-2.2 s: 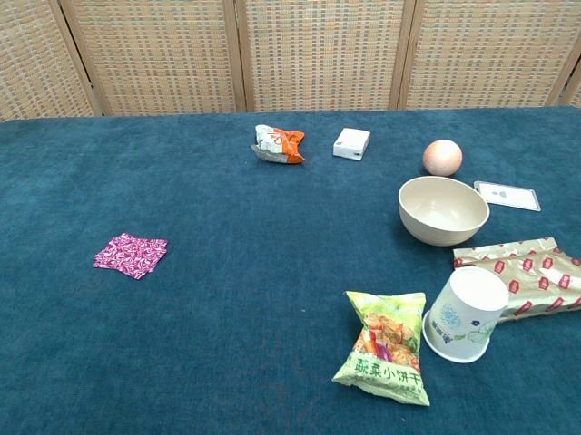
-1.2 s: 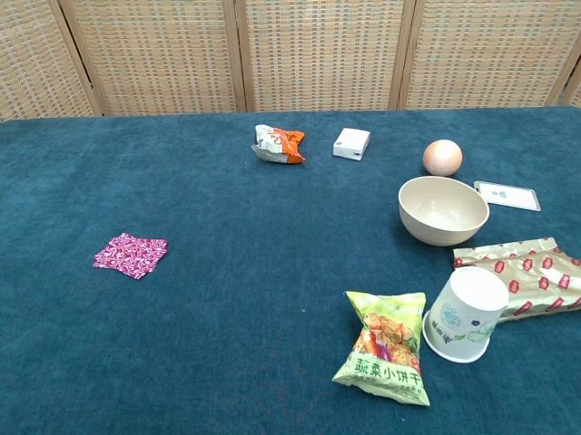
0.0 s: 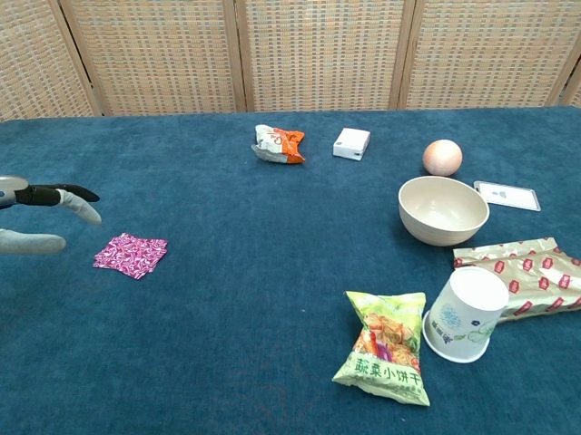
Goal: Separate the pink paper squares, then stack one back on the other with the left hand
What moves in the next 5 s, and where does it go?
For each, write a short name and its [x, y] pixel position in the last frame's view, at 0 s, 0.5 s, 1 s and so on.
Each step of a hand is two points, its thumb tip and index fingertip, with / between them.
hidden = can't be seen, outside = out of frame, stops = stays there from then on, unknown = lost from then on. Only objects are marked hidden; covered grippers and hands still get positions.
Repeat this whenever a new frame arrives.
pink patterned paper square: [131, 255] [131, 255] [131, 255] [131, 255] [133, 262] [129, 278] [123, 295] [122, 304] stops
pink patterned paper square: [130, 256] [130, 256] [130, 256] [130, 256] [130, 256] [130, 256] [130, 256] [130, 256] [130, 256] [115, 257] [81, 260]
left robot hand: [63, 244]/[98, 222] [80, 257]/[114, 232] [104, 271]/[134, 244] [127, 284]/[153, 257] [130, 301]/[157, 272] [118, 329]/[152, 292] [103, 354]/[146, 307] [105, 342]/[147, 294] [124, 305]/[153, 270] [120, 306]/[146, 274] [80, 308]/[107, 275]

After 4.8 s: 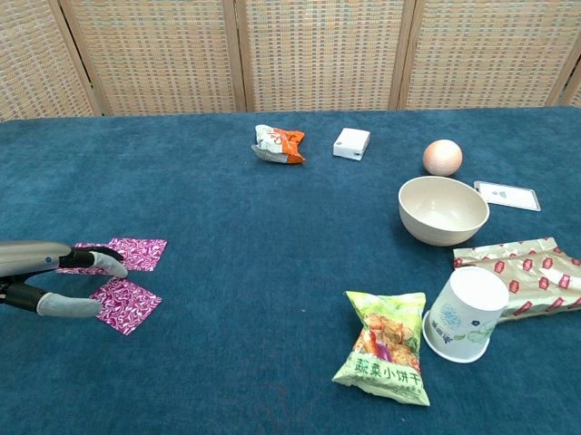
pink patterned paper square: [93, 259] [62, 260] stops
left robot hand: [100, 308]/[125, 275] [51, 307]/[80, 275] [8, 242]/[53, 203] [0, 243]/[30, 196] [19, 259]/[55, 207] [74, 258]/[106, 213] [100, 264]/[126, 225] [111, 265]/[134, 231] [115, 269]/[136, 232] stops

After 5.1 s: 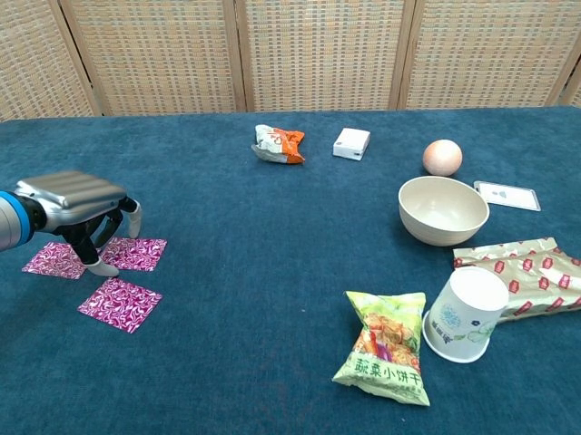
pink patterned paper square: [131, 254] [131, 254] [131, 255] [131, 255] [131, 254] [131, 252] [134, 248] [129, 274] [122, 294] [119, 295] [122, 299]
left robot hand: [117, 273]/[133, 237] [120, 273]/[137, 237] [120, 274]/[137, 238] [121, 274]/[136, 238] [121, 273]/[136, 238] [121, 271]/[135, 236] [121, 266]/[138, 231] [112, 291]/[136, 255] [104, 313]/[131, 273] [100, 315]/[131, 274] [102, 313]/[142, 261]

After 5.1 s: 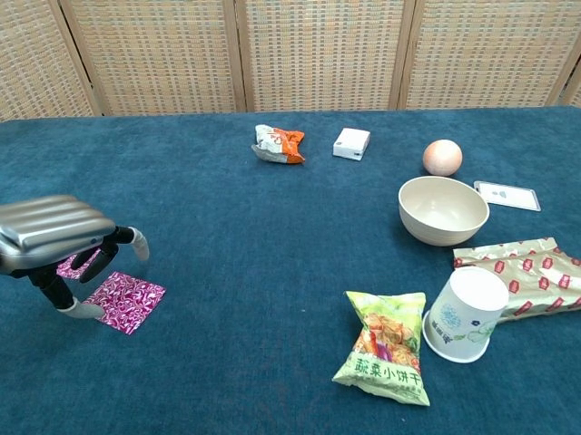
left robot hand: [103, 313]/[144, 258] [71, 287]/[112, 236] [51, 281]/[88, 235] [57, 282]/[91, 238] [59, 282]/[91, 239] [60, 283]/[91, 240] [61, 283]/[91, 241] [59, 282]/[89, 242] stops

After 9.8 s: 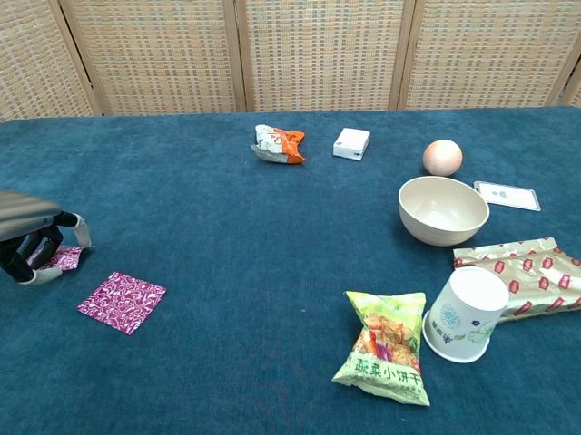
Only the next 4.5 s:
pink patterned paper square: [54, 258] [67, 239] [103, 251] [116, 280] [109, 290] [117, 295] [117, 298] stops
left robot hand: [60, 271]/[86, 246] [70, 253]/[99, 227] [102, 267]/[136, 240] [114, 299]/[151, 269] [108, 311]/[144, 277] [109, 315]/[148, 275] [96, 298]/[146, 241] [2, 208]/[35, 125] outside outside

